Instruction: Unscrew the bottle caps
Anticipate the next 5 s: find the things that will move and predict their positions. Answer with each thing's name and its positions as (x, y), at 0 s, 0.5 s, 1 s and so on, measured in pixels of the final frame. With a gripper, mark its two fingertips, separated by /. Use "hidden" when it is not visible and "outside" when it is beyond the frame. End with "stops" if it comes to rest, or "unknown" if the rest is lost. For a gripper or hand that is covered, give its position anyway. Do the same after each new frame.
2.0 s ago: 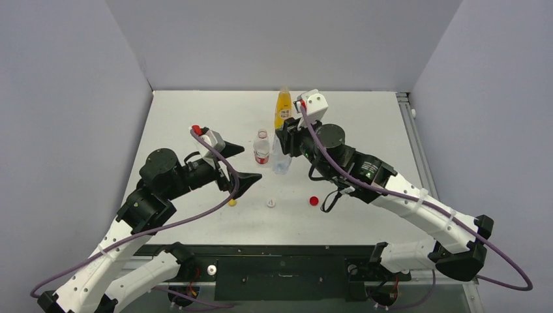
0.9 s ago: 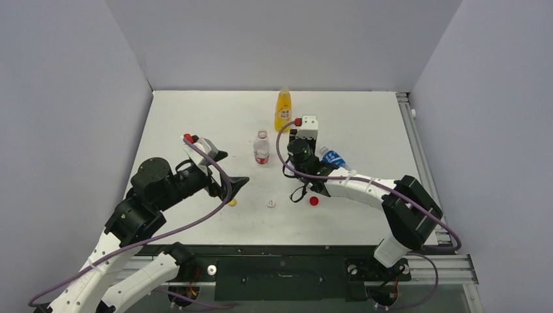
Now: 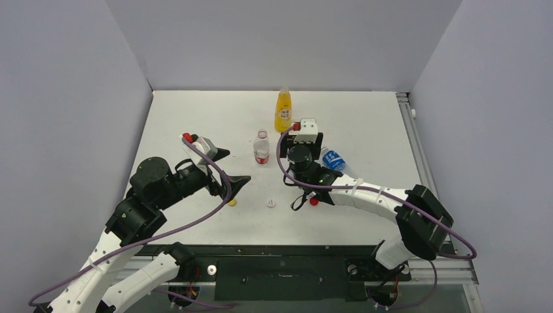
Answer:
clear bottle with blue label: (338, 168) (338, 168) (339, 169) (340, 171) (340, 171) (341, 122) (290, 128) (274, 130) (266, 131) (258, 133) (254, 136)
white bottle cap with blue top: (323, 150) hidden (323, 150) hidden hidden (345, 79) (292, 82) (268, 80) (261, 81) (254, 84) (255, 90)
robot's left gripper: (232, 154)/(251, 176) (233, 153)/(252, 176) (238, 152)/(256, 174) (237, 150)/(254, 173) (238, 149)/(255, 173) (255, 142)/(270, 164) (275, 147)/(279, 172) (264, 145)/(268, 173) (261, 136)/(269, 159) (266, 141)/(268, 152) (262, 141)/(265, 151)
robot's right gripper: (287, 138)/(305, 139) (312, 112)/(334, 118) (327, 148)/(347, 153) (323, 162)/(344, 164) (330, 161)/(341, 162) (331, 105)/(348, 110) (276, 112)/(291, 111) (255, 114)/(271, 111) (248, 117)/(264, 113) (240, 121)/(256, 116) (242, 104)/(265, 93)

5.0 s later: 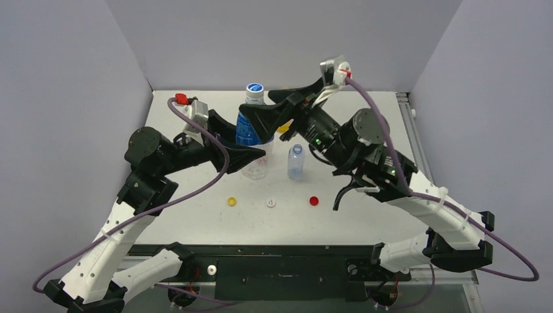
clear bottle with blue label: (254, 136) (255, 147) (255, 148) (254, 147) (252, 148) (246, 147) (244, 142) (244, 140) (245, 145) (251, 166) (250, 155)
white bottle cap with blue top: (255, 90) (263, 109) hidden (263, 113) (261, 115) (253, 118) (248, 112) hidden hidden (258, 138) (254, 123)
robot's left gripper: (262, 141)/(265, 150) (263, 150)/(265, 160) (260, 150)/(262, 161) (258, 146)/(261, 157) (258, 141)/(267, 170) (261, 136)/(268, 153) (255, 131)/(260, 139) (255, 131)/(260, 138) (259, 135)/(264, 143) (270, 164)/(270, 173) (266, 145)/(269, 153)
robot's right gripper: (241, 105)/(264, 94) (241, 125)/(261, 104) (240, 125)/(259, 110) (247, 119)/(254, 114) (247, 121)/(254, 116) (239, 120)/(247, 116) (228, 119)/(257, 108) (229, 111)/(247, 105) (237, 113)/(245, 109) (242, 145)/(244, 137) (239, 138)/(262, 114)

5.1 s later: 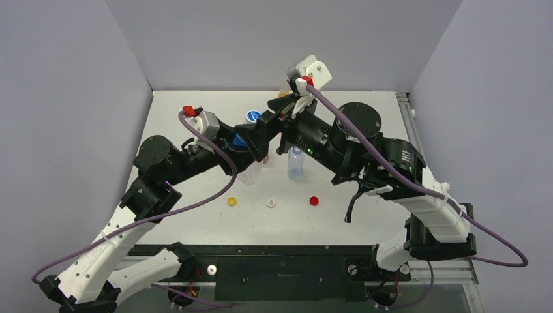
clear bottle with blue label: (249, 149) (248, 144) (252, 153) (256, 169) (254, 180) (252, 184) (250, 185) (250, 183) (259, 190) (285, 210) (302, 201)
white bottle cap with blue top: (252, 117) hidden (264, 127) (284, 118) hidden hidden hidden hidden (332, 183) stops
robot's left gripper: (263, 140)/(267, 147) (260, 136)/(265, 143) (264, 142)/(268, 150) (273, 170)/(273, 178) (271, 176)/(271, 185) (266, 180)/(266, 190) (264, 179)/(265, 189) (264, 175)/(266, 189) (265, 164)/(269, 188) (267, 164)/(271, 180) (268, 184)/(271, 208)
robot's right gripper: (236, 125)/(264, 105) (240, 110)/(247, 107) (243, 118)/(250, 114) (268, 120)/(271, 113) (310, 105)/(316, 102) (337, 157)/(342, 158) (327, 176)/(332, 178) (321, 176)/(335, 182) (318, 109)/(338, 114) (271, 132)/(291, 124) (306, 137)/(327, 139)

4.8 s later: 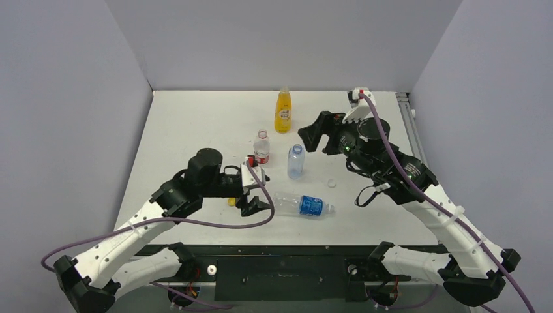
clear bottle with blue label: (300, 205) (306, 192) (307, 194) hidden hidden hidden (311, 156) (310, 160) (311, 172) (308, 183) (311, 178)
robot's left gripper: (270, 182)/(272, 205) (277, 189)/(279, 214) (300, 203)/(292, 227) (317, 195)/(309, 215) (311, 199)/(306, 215) (313, 201)/(309, 216) (318, 152)/(324, 170) (308, 149)/(317, 162) (308, 158)/(314, 172) (308, 171)/(310, 185) (302, 160)/(309, 184)
robot's right gripper: (299, 131)/(320, 130) (319, 159)/(340, 164) (331, 179)/(349, 189) (346, 169)/(363, 182) (349, 170)/(366, 183) (346, 168)/(362, 181) (342, 142)/(357, 153) (314, 132)/(329, 137) (300, 141)/(315, 136) (298, 164)/(304, 159) (303, 152)/(309, 149)

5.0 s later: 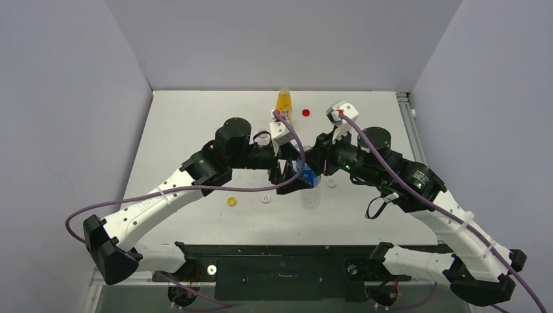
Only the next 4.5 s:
clear bottle with blue label: (310, 179) (326, 153) (326, 145) (324, 147) stops
robot's left gripper: (304, 161)/(310, 185) (233, 141)/(255, 156) (206, 149)/(229, 154) (203, 145)/(227, 150) (203, 145)/(227, 150) (202, 145)/(227, 150) (203, 145)/(227, 150) (197, 144)/(220, 147) (193, 160)/(215, 161) (190, 163)/(212, 165)
robot's right gripper: (301, 154)/(307, 151) (336, 119)/(343, 119) (324, 120)/(330, 121) (325, 125)/(331, 126) (323, 129)/(330, 130) (321, 131)/(337, 133) (325, 128)/(345, 131) (388, 111)/(406, 125) (399, 149)/(414, 166) (379, 159)/(399, 170)

